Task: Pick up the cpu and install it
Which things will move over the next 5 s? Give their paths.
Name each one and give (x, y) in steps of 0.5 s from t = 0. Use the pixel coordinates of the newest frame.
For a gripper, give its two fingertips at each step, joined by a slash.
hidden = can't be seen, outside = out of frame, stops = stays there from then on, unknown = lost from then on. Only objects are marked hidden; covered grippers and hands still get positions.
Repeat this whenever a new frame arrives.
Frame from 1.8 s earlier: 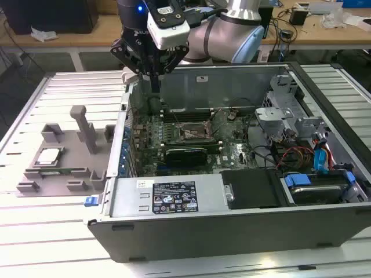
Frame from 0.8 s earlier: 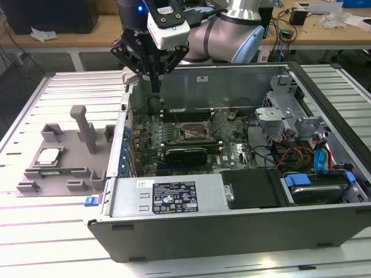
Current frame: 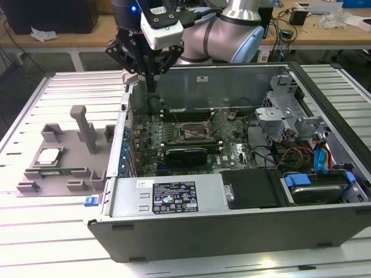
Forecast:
gripper: (153, 90)/(152, 90) (149, 90)/(149, 90) (145, 90)/(145, 90) (141, 90)/(141, 90) (136, 90)/(136, 90) (131, 90)/(131, 90) (127, 90)/(126, 90) (122, 90)/(122, 90) (119, 90)/(118, 90) (111, 90)/(111, 90) (103, 90)/(102, 90)

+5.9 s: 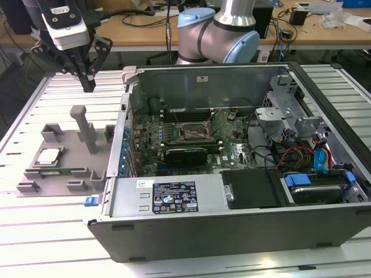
gripper: (90, 89)/(89, 89) (83, 89)/(83, 89) (77, 90)/(77, 90) (71, 93)/(71, 93) (66, 95)/(66, 95) (58, 97)/(58, 97) (51, 100)/(51, 100) (48, 104)/(48, 104) (47, 109)/(46, 109) (45, 111)/(45, 111) (44, 112)/(44, 112)

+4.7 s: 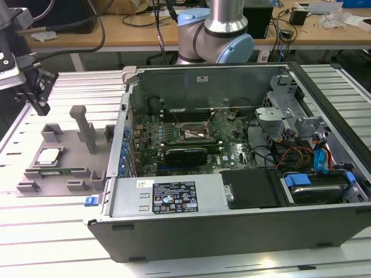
gripper: (44, 112)/(44, 112) (44, 112)/(43, 112) (44, 112)/(43, 112) (44, 112)/(43, 112) (44, 112)/(43, 112) (40, 114)/(40, 114) (37, 115)/(37, 115) (37, 117)/(36, 117) (37, 121)/(37, 121) (38, 124)/(38, 124) (38, 128)/(37, 128)

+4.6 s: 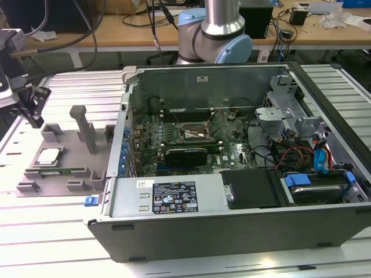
gripper: (38, 125)/(38, 125) (38, 128)/(37, 128) (39, 132)/(39, 132) (40, 136)/(39, 136) (40, 140)/(40, 140) (42, 144)/(41, 144) (43, 148)/(43, 148) (43, 150)/(43, 150) (43, 150)/(43, 150) (46, 150)/(41, 150) (53, 150)/(33, 150)

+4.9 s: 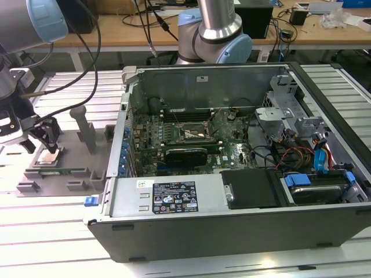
gripper: (52, 150)/(34, 150) (53, 150)/(33, 150) (55, 153)/(35, 153) (56, 156)/(36, 155) stops

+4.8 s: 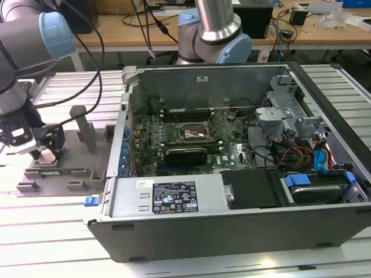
square silver CPU: (49, 155) (49, 155) (49, 155) (49, 155) (48, 154) (47, 153) (45, 151) (44, 149) (42, 147) (41, 145) (36, 138)
gripper: (58, 155)/(37, 155) (58, 155)/(38, 155) (58, 155)/(37, 155) (57, 155)/(39, 155) (57, 155)/(39, 155) (55, 151)/(36, 152) (54, 149)/(35, 150) (53, 149)/(35, 150) (53, 149)/(34, 149) (50, 144)/(31, 144) (45, 136)/(25, 136)

